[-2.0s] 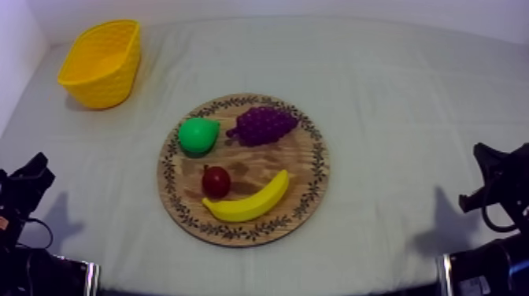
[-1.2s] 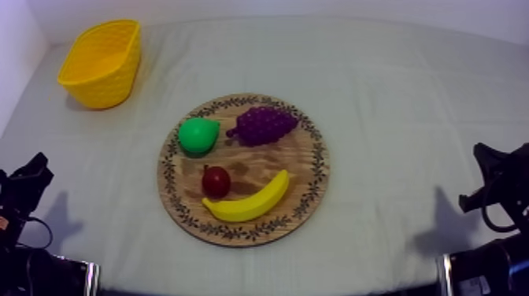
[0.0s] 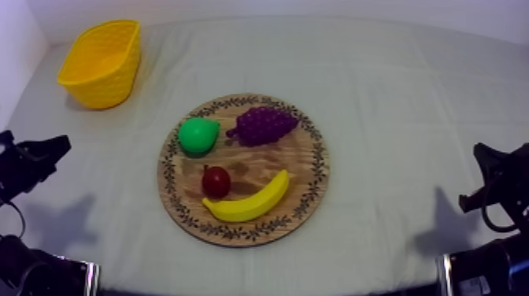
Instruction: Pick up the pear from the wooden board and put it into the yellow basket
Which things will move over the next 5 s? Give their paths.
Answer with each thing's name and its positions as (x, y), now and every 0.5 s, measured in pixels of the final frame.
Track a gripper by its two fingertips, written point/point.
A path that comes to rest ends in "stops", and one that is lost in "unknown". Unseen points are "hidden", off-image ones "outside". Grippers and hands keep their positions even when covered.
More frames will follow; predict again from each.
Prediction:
green pear: (198, 135) (198, 135) (198, 135) (198, 135) (198, 135) (198, 135) (198, 135) (198, 135) (198, 136) (196, 139) (187, 126)
robot's left gripper: (70, 146)/(70, 146) (83, 125)/(83, 125) (124, 92)/(124, 92) (169, 65)/(171, 65) (169, 73)/(188, 71) (151, 77)/(193, 73) (147, 97)/(207, 94) (160, 123)/(214, 127) (171, 134)/(221, 140) (179, 141)/(214, 147) (179, 136)/(214, 142)

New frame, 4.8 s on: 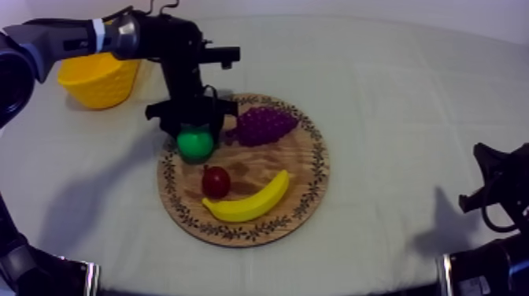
green pear: (195, 141) (174, 102) (153, 63) (132, 24) (114, 23) (95, 22) (88, 28) (97, 45) (106, 63) (112, 68) (114, 67)
robot's left gripper: (180, 141)/(214, 147) (177, 114)/(213, 119) (162, 55)/(201, 54) (121, 36)/(155, 31) (72, 23)/(102, 15) (68, 20)/(96, 12) (84, 43)/(110, 37) (90, 63)/(115, 57) (87, 72)/(119, 64) (79, 71)/(117, 60) (68, 55)/(108, 44)

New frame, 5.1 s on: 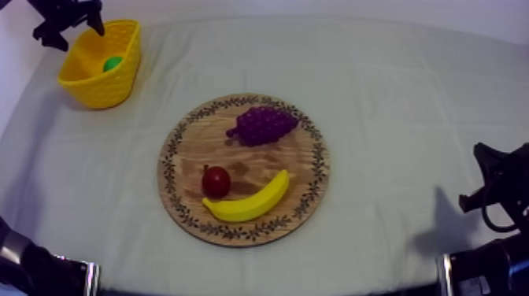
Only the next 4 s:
robot's left gripper: (65, 53)/(104, 42) (53, 51)/(88, 41) (44, 68)/(67, 61) (41, 79)/(54, 76) (40, 98)/(41, 97) (42, 122)/(42, 121) (46, 144)/(46, 144) (53, 160)/(54, 160) (49, 158)/(49, 158)

